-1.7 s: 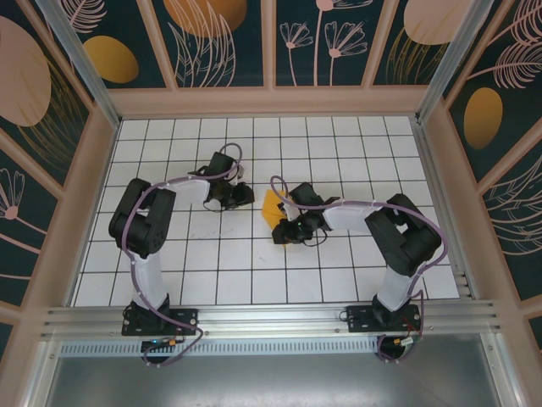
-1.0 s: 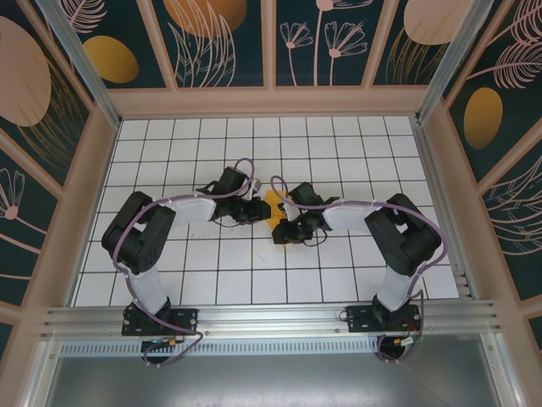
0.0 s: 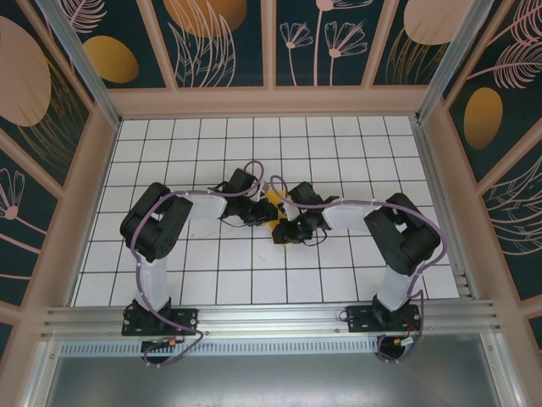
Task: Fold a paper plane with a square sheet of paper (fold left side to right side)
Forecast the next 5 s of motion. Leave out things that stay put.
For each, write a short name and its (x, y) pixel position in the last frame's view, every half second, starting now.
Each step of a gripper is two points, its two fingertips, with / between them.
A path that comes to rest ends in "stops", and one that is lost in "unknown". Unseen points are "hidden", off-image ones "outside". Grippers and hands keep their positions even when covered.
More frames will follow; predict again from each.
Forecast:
robot's left gripper: (275, 220)/(278, 219) (274, 220)/(277, 219) (274, 220)/(277, 219) (274, 220)/(277, 219) (274, 220)/(277, 219) (274, 220)/(277, 219) (274, 220)/(277, 219) (274, 220)/(277, 219) (274, 220)/(277, 219) (275, 218)/(280, 216) (263, 188)/(271, 185)
robot's right gripper: (275, 243)/(280, 243) (275, 243)/(280, 243) (275, 241)/(280, 241) (277, 243)/(282, 243) (281, 248)/(286, 248) (274, 234)/(279, 234) (271, 233)/(275, 233) (272, 236)/(276, 236) (277, 246)/(281, 245) (285, 236)/(290, 236) (282, 212)/(287, 213)

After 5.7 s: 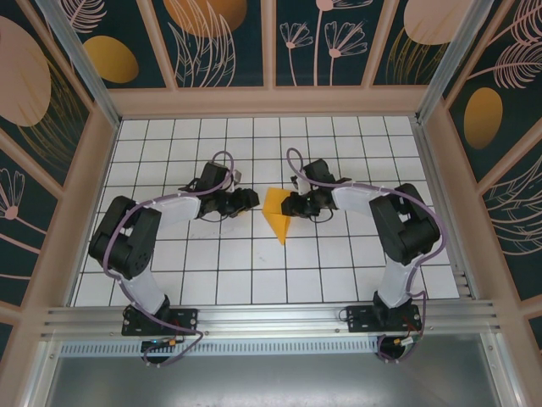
robot's left gripper: (249, 208)/(259, 203) (256, 212)/(263, 208) (271, 220)/(276, 218) (274, 219)/(279, 217) (273, 218)/(277, 217) (260, 206)/(268, 203) (258, 214)/(266, 211) (263, 217)/(270, 213) (266, 216)/(271, 214) stops
robot's right gripper: (282, 213)/(288, 213) (286, 216)/(292, 216) (286, 216)/(292, 216) (284, 209)/(289, 210) (284, 221)/(286, 221) (286, 218)/(288, 218) (286, 218)/(288, 218) (286, 218)/(288, 218) (285, 219)/(287, 219) (286, 215)/(291, 215) (280, 226)/(289, 224)

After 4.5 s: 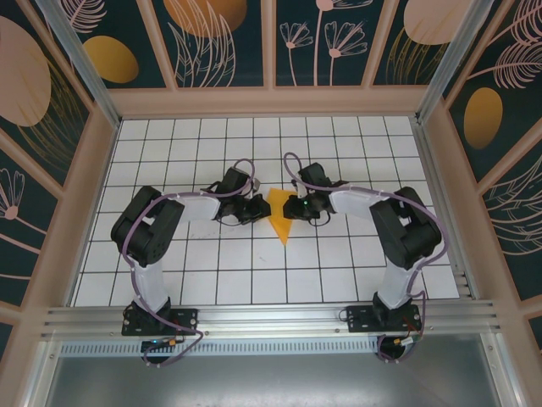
robot's left gripper: (269, 216)/(271, 215) (269, 215)/(270, 214) (271, 214)/(271, 214) (271, 214)/(272, 213) (268, 213)/(274, 209) (251, 193)/(260, 186) (252, 198)/(261, 192) (274, 209)/(280, 205) (277, 208)/(283, 203) (276, 199)/(281, 196) (276, 204)/(281, 201)
robot's right gripper: (286, 215)/(291, 215) (280, 226)/(289, 223) (278, 235)/(288, 231) (279, 232)/(288, 229) (281, 231)/(287, 229) (281, 230)/(285, 228) (289, 231)/(291, 230) stops

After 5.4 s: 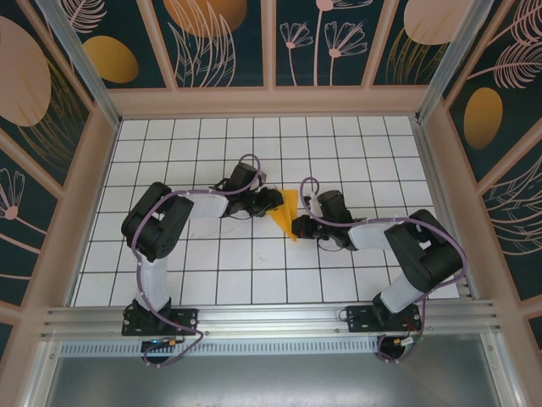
robot's right gripper: (291, 228)/(291, 228) (291, 227)/(291, 227) (289, 227)/(292, 227) (295, 215)/(301, 217) (292, 200)/(297, 203) (291, 202)/(294, 205) (292, 203)/(292, 203) (295, 206)/(296, 206) stops

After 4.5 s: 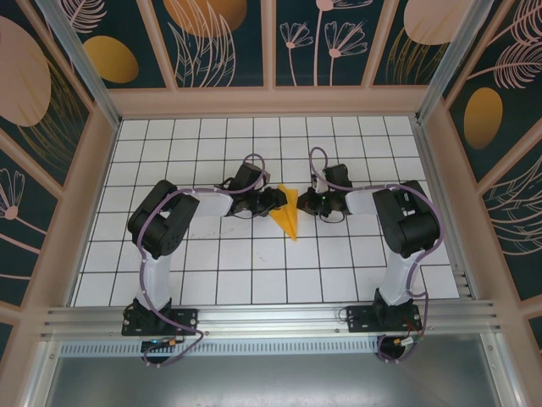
robot's right gripper: (296, 206)/(297, 207) (296, 207)/(297, 207) (296, 207)/(296, 207) (296, 207)/(297, 207) (296, 206)/(297, 206) (297, 189)/(302, 191) (284, 216)/(287, 217) (287, 224)/(291, 224) (288, 226)/(292, 226) stops

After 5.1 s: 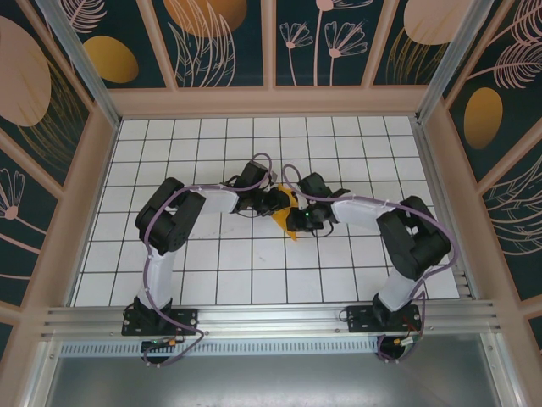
robot's right gripper: (289, 228)/(293, 228) (284, 226)/(288, 226) (286, 232)/(290, 233) (287, 234)/(291, 234) (288, 236)/(291, 237) (288, 238)/(292, 238) (291, 243)/(295, 243) (289, 229)/(293, 229) stops

